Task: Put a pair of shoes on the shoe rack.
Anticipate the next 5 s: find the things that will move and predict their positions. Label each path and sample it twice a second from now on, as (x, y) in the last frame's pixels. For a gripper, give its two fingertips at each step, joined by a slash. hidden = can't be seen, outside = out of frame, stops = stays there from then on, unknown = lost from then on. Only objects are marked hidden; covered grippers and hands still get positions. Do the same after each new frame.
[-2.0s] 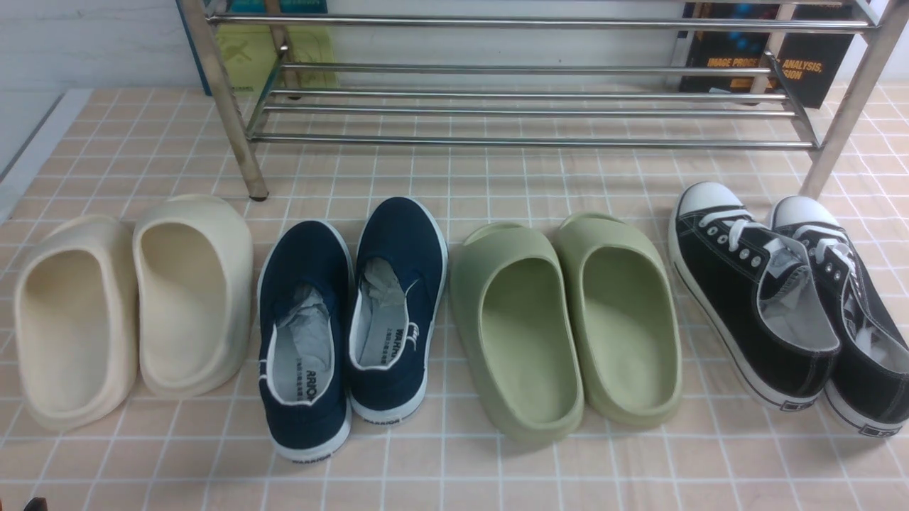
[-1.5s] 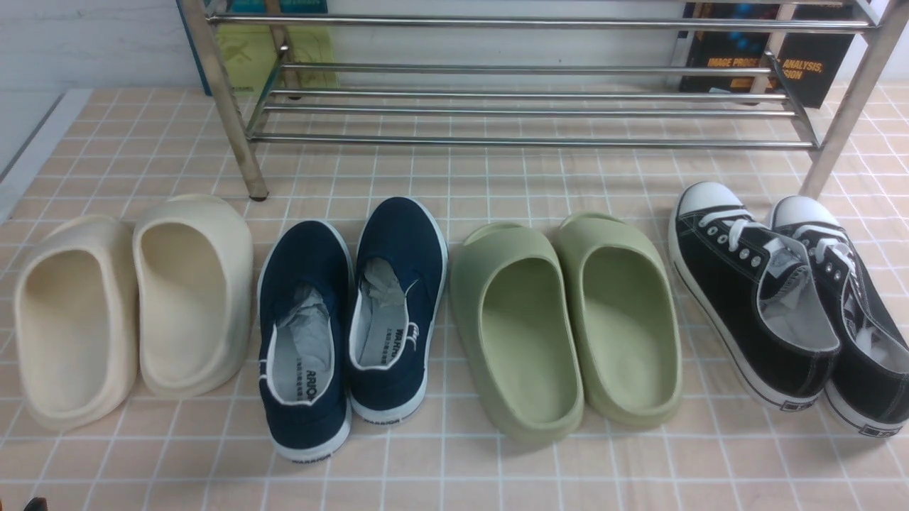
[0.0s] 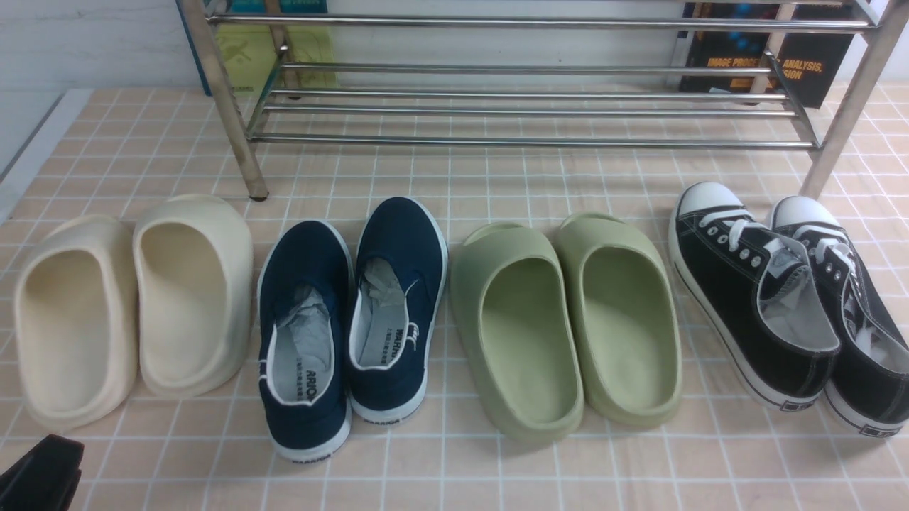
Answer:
navy canvas shoe: (305, 341) (305, 341) (305, 341) (305, 341) (305, 341) (295, 346) (301, 277) (321, 158) (325, 128) (325, 120) (325, 114)
robot's left gripper: (40, 475)/(40, 453) outside outside (205, 378)/(253, 378) (243, 379)/(307, 377) (288, 397)/(303, 396) (241, 257)/(246, 257) (313, 170)/(318, 170) (343, 124)/(347, 123) (324, 121)/(344, 117) (276, 88)/(291, 89)

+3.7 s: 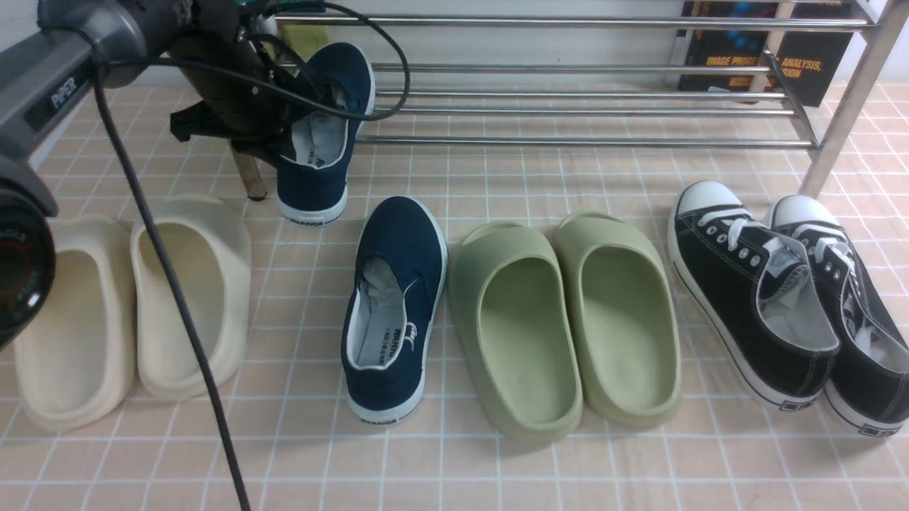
navy canvas shoe: (325, 133) (325, 125) (325, 117) (325, 114) (319, 106) (312, 101) stops
navy canvas shoe: (393, 309) (393, 309) (393, 309) (393, 309) (393, 309) (393, 309) (393, 309) (391, 303) (386, 293) (381, 282) (383, 244)
robot's left gripper: (330, 150)/(334, 149) (339, 122)/(344, 120) (307, 105)/(339, 100) (284, 133)/(284, 133) (354, 187)/(355, 187) (344, 130)/(345, 130) (282, 82)/(284, 83) (344, 319)/(347, 320) (341, 341)/(389, 348) (379, 365)/(387, 366) (332, 172)/(335, 172)

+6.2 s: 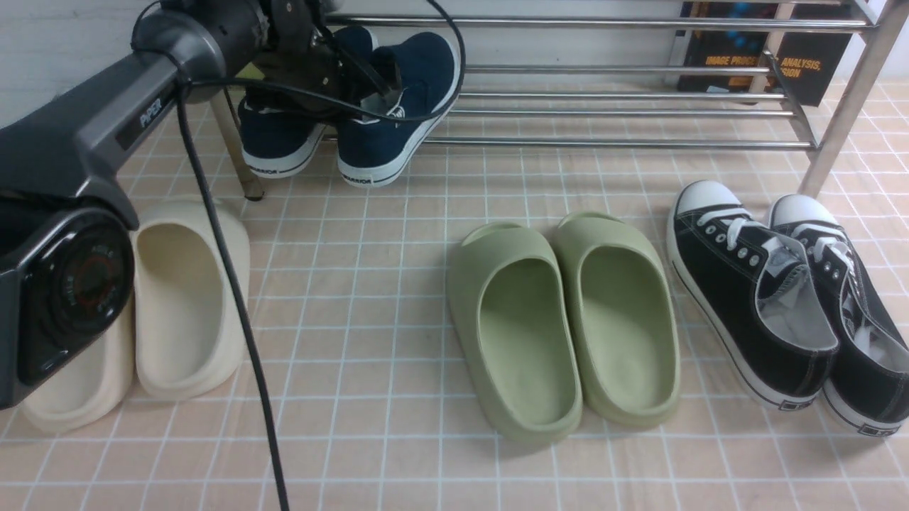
navy canvas shoe: (311, 102) (311, 102) (311, 102) (311, 102) (311, 102) (314, 100) (327, 89) stops
navy canvas shoe: (399, 109) (399, 109) (399, 109) (419, 95) stops
robot's left gripper: (393, 112)/(407, 109) (311, 71)/(333, 74) (386, 179)/(386, 179) (421, 153)/(421, 153) (274, 67)/(275, 67) (272, 150)/(272, 150) (329, 120)/(330, 120) (246, 68)/(247, 68) outside outside outside

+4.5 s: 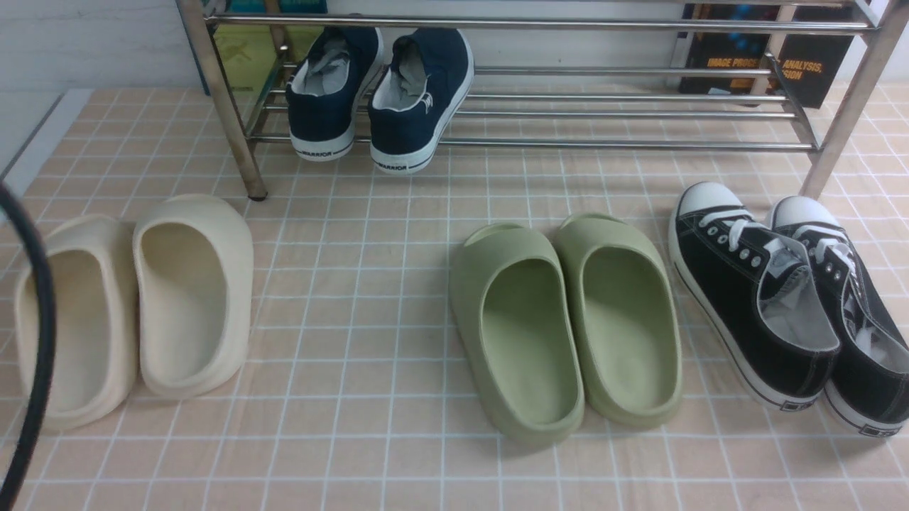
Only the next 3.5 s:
robot's left gripper: outside outside outside outside (26, 509)/(29, 509) outside stops

